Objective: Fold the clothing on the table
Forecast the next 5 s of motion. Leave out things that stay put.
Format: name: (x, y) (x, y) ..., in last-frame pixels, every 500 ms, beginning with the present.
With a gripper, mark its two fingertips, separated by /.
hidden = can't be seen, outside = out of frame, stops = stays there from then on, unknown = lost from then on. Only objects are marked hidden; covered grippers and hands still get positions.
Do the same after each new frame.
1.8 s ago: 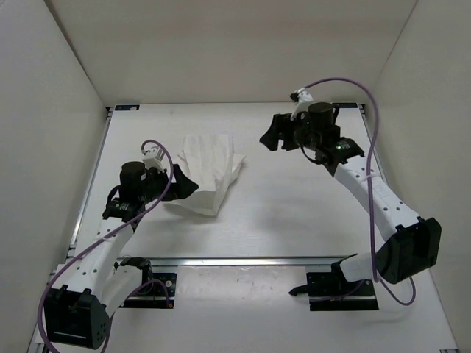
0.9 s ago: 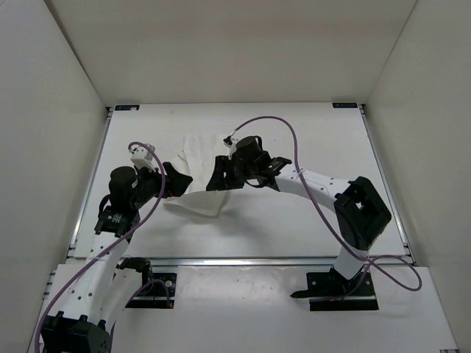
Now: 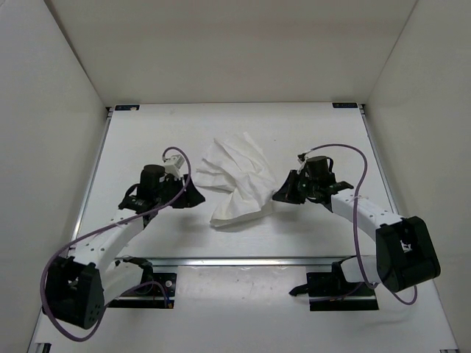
white pleated skirt: (238, 179) (237, 180) (237, 180) (237, 180) (237, 180) (239, 177) (244, 168) (244, 154) (237, 133) (235, 156) (235, 163)
robot's left gripper: (194, 198)/(206, 197) (205, 228)/(215, 221) (205, 219)/(211, 215) (204, 223)/(210, 219) (202, 224)/(212, 220) (210, 213)/(211, 213) (199, 130)/(199, 130) (186, 110)/(186, 110) (184, 84)/(184, 84) (182, 207)/(197, 204) (181, 206)/(196, 202)
robot's right gripper: (273, 198)/(273, 198) (271, 196)/(271, 196) (269, 194)/(269, 194) (269, 194)/(269, 194) (269, 194)/(269, 194) (269, 195)/(269, 195) (286, 148)/(286, 148) (288, 135)/(288, 135) (287, 99)/(287, 99) (279, 202)/(283, 204) (284, 196)/(289, 198)

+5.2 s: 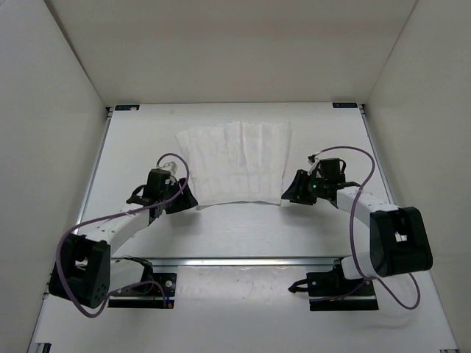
white pleated skirt: (235, 163) (235, 163) (238, 167) (244, 184) (240, 192) (237, 180) (237, 167) (234, 126) (238, 163) (242, 192) (246, 199)
robot's left gripper: (183, 206)/(198, 202) (194, 203)/(205, 200) (199, 204)/(199, 204) (194, 184)/(194, 184) (191, 202)/(191, 202) (188, 159)/(188, 159) (192, 127)/(192, 127) (191, 94)/(191, 94) (195, 219)/(195, 219) (196, 223)/(196, 223) (197, 200)/(197, 200)
robot's right gripper: (283, 197)/(288, 199) (279, 198)/(283, 200) (278, 202)/(278, 202) (291, 194)/(291, 194) (289, 208)/(289, 208) (286, 167)/(286, 167) (285, 133)/(285, 133) (284, 97)/(284, 97) (280, 218)/(280, 218) (288, 226)/(288, 226) (298, 213)/(298, 213)

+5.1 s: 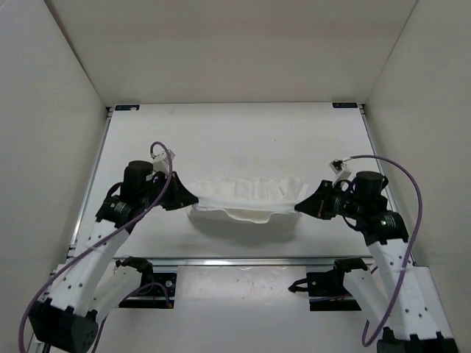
white pleated skirt: (247, 199) (235, 194) (231, 192) (231, 192) (231, 192) (231, 192) (230, 192) (232, 185) (235, 181) (239, 195) (235, 206)
robot's left gripper: (198, 196)/(198, 196) (195, 175)/(195, 175) (193, 170)/(202, 164) (194, 164)/(203, 158) (202, 153)/(213, 152) (203, 164)/(212, 165) (208, 167)/(208, 167) (203, 155)/(203, 155) (190, 158)/(190, 158) (191, 168)/(191, 168) (189, 183)/(189, 183)
robot's right gripper: (296, 207)/(296, 207) (288, 167)/(288, 167) (265, 182)/(269, 181) (261, 192)/(265, 191) (262, 192)/(262, 192) (261, 193)/(261, 193) (261, 193)/(261, 193) (271, 178)/(271, 178) (291, 179)/(291, 179) (287, 171)/(287, 171) (274, 180)/(275, 180)

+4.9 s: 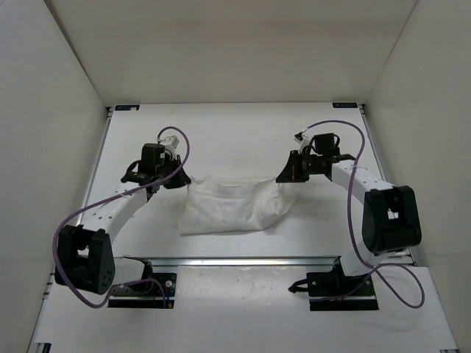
white pleated skirt: (235, 204) (235, 208) (235, 208) (236, 207) (243, 199) (255, 175) (242, 172) (230, 170) (221, 169) (219, 169) (216, 170)
robot's left gripper: (189, 180)/(189, 180) (179, 178)/(192, 175) (190, 211)/(201, 208) (195, 219)/(205, 216) (200, 207)/(210, 204) (217, 168)/(227, 164) (207, 188)/(211, 187) (213, 189)/(213, 189) (212, 189)/(212, 189) (206, 193)/(208, 192) (184, 175)/(188, 172)
robot's right gripper: (277, 180)/(277, 180) (279, 163)/(287, 164) (283, 211)/(295, 215) (278, 215)/(278, 216) (293, 206)/(293, 206) (298, 173)/(298, 173) (281, 163)/(281, 163) (248, 139)/(248, 139) (210, 181)/(210, 181) (209, 183)/(209, 183) (203, 179)/(203, 179)

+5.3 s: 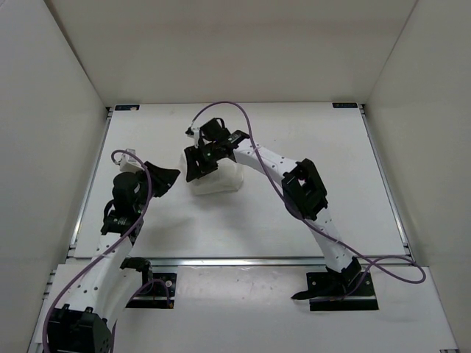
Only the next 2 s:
robot's left gripper: (176, 172)/(180, 168) (178, 168)/(183, 163) (182, 164)/(187, 159) (188, 169)/(194, 165) (190, 189)/(205, 185)
robot's right gripper: (188, 182)/(195, 179) (219, 165)/(225, 164) (210, 178)/(216, 180) (230, 164)/(235, 166) (266, 184)/(275, 184)

